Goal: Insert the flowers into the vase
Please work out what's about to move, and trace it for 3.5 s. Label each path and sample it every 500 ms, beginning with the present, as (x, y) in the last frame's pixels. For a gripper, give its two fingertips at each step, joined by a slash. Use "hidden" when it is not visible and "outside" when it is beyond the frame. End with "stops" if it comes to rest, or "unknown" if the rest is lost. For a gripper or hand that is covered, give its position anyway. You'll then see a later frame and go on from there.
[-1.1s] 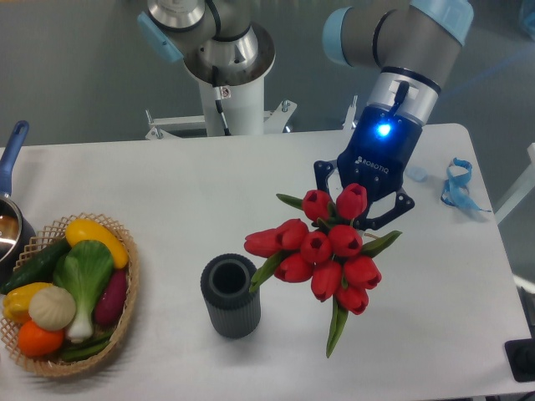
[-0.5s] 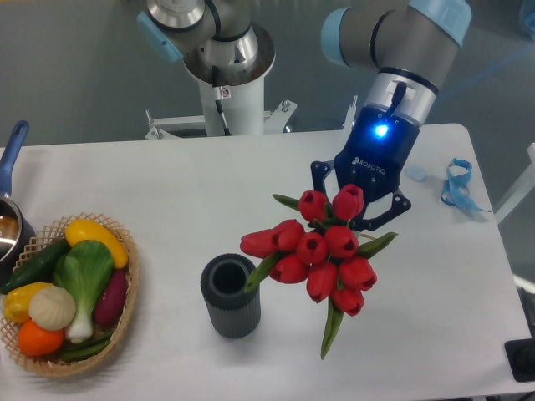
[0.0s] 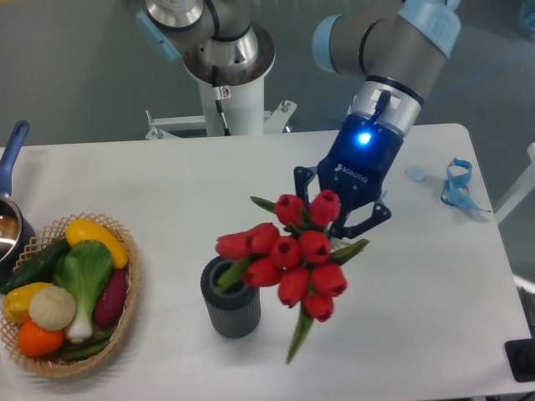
red tulip bouquet: (294, 258) (227, 235) (191, 211) (194, 229) (202, 249) (210, 269) (215, 278) (216, 278)
gripper: (315, 255)/(315, 255) (248, 253)/(248, 253) (202, 240)/(202, 240) (203, 250)/(203, 249) (217, 283)/(215, 280) (221, 287)/(212, 275) (249, 298)/(215, 254) (316, 274)/(272, 243)

